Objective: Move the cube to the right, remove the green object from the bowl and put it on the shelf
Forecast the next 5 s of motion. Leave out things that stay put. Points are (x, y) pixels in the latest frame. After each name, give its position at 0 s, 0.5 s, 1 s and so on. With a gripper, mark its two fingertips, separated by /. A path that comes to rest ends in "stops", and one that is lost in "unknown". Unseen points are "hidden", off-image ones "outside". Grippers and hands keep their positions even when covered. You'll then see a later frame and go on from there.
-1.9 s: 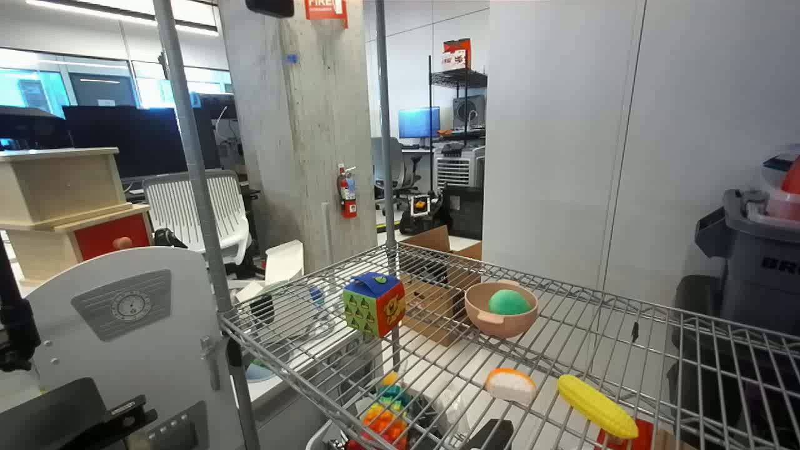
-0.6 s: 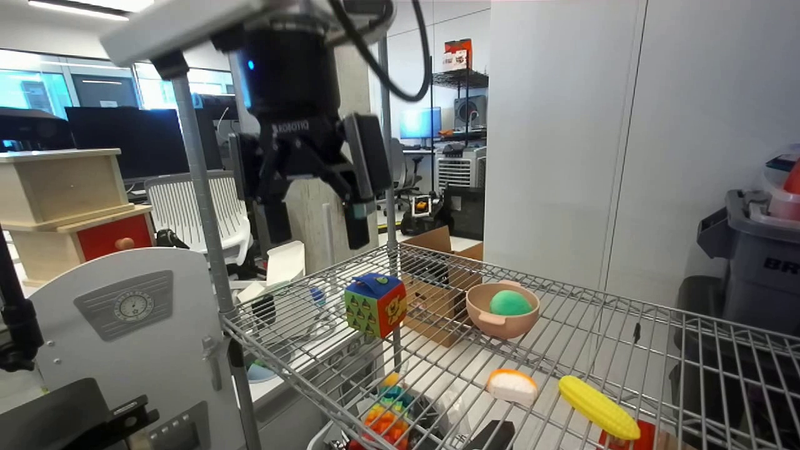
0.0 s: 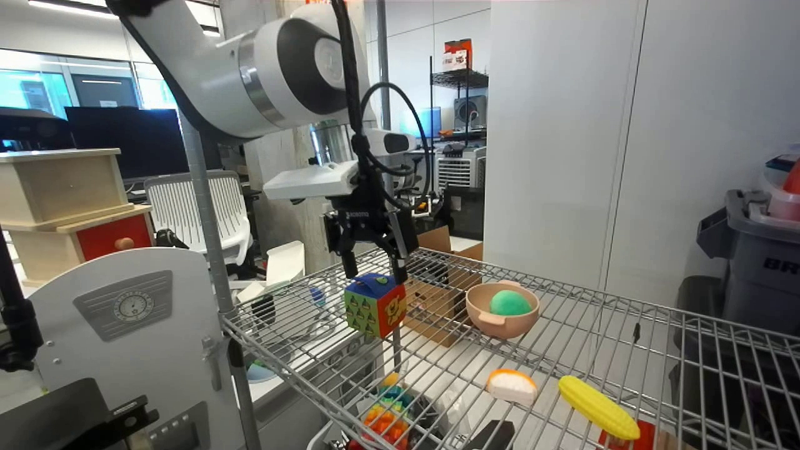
colorful soft cube: (374, 304) (374, 304) (381, 309) (369, 310) (361, 311) (340, 324) (325, 333) (341, 331) stops
gripper: (400, 280)/(354, 276) (399, 267)/(362, 265) (422, 301)/(384, 295) (399, 303)/(363, 297) (391, 301)/(355, 295) (376, 313)/(351, 309) (361, 314)/(358, 314) (389, 282)/(374, 282) (360, 281)/(323, 286) (299, 334)/(251, 341) (328, 317)/(278, 329)

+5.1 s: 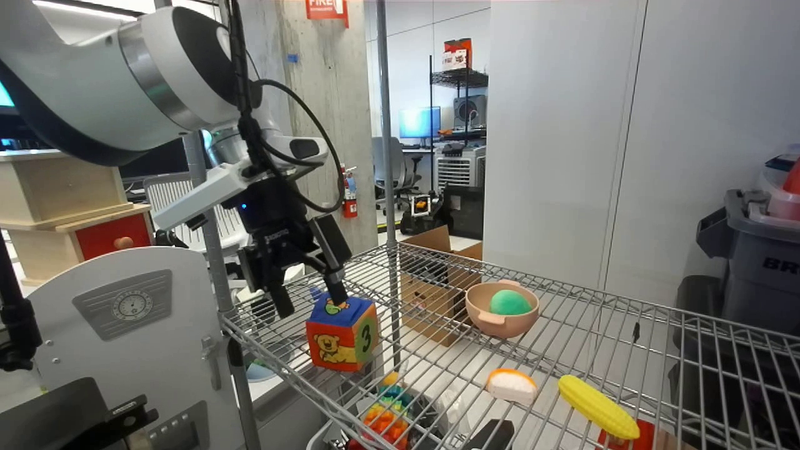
colorful soft cube: (341, 331) (340, 331) (338, 329) (335, 326) (340, 317) (387, 265) (466, 175) (564, 177) (652, 245) (685, 322) (795, 379)
gripper: (342, 300)/(292, 313) (385, 276)/(340, 289) (371, 293)/(328, 300) (363, 297)/(342, 300) (362, 295)/(359, 296) (401, 217)/(399, 218) (483, 97)/(480, 98) (591, 72)/(588, 73) (720, 159)/(715, 160) (753, 246)/(748, 246) outside

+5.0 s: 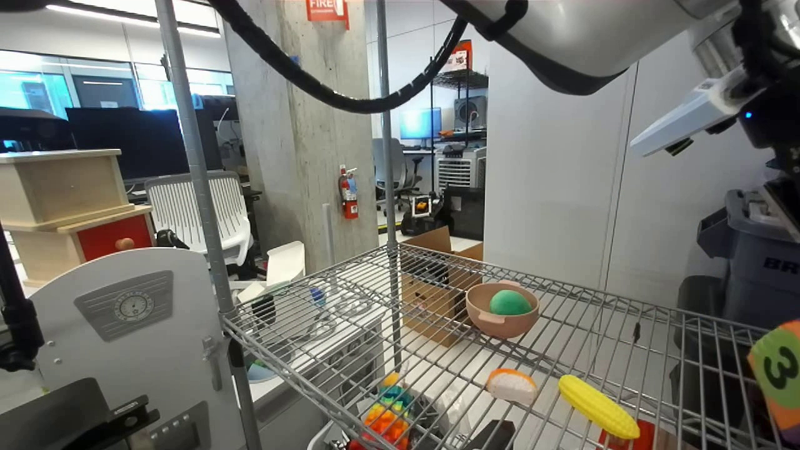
colorful soft cube: (795, 379) (593, 330) (590, 344) (594, 351) stops
gripper: outside (689, 231)/(678, 231) (694, 234)/(649, 235) (673, 245)/(613, 244) (534, 288)/(494, 284) (505, 283)/(469, 279) (507, 281)/(472, 274) (505, 293)/(471, 284) (507, 296)/(475, 286) (514, 302)/(483, 290) (519, 318)/(498, 307)

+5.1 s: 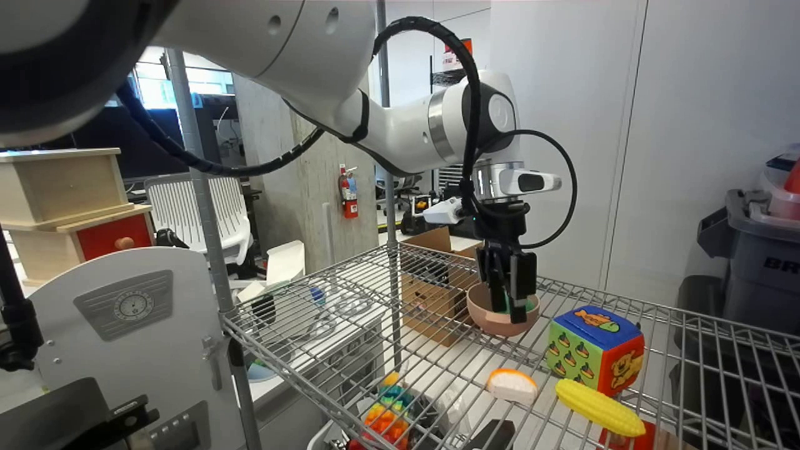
green ball: (514, 306) (516, 319) (508, 318) (500, 315) stops
pink bowl: (502, 307) (504, 315) (496, 318) stops
gripper: (520, 321)/(501, 310) (521, 336)/(518, 335) (522, 339)/(522, 339) (530, 313)/(529, 313) (549, 284)/(526, 281) (533, 284)/(485, 280) (506, 306)/(460, 299) (502, 298)/(461, 291) (508, 304)/(468, 295) (516, 308)/(477, 298) (523, 314)/(485, 303)

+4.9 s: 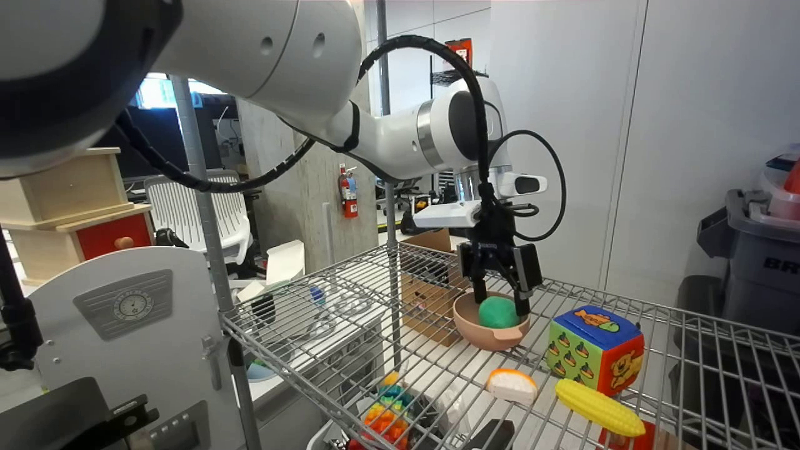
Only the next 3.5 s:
green ball: (499, 314) (508, 320) (492, 299) (474, 276) (438, 283) (425, 301) stops
gripper: (523, 313)/(484, 302) (516, 319)/(497, 313) (510, 316)/(504, 314) (492, 274)/(486, 273) (434, 282)/(430, 282) (423, 300)/(416, 300) (436, 296)/(412, 298) (441, 270)/(411, 274)

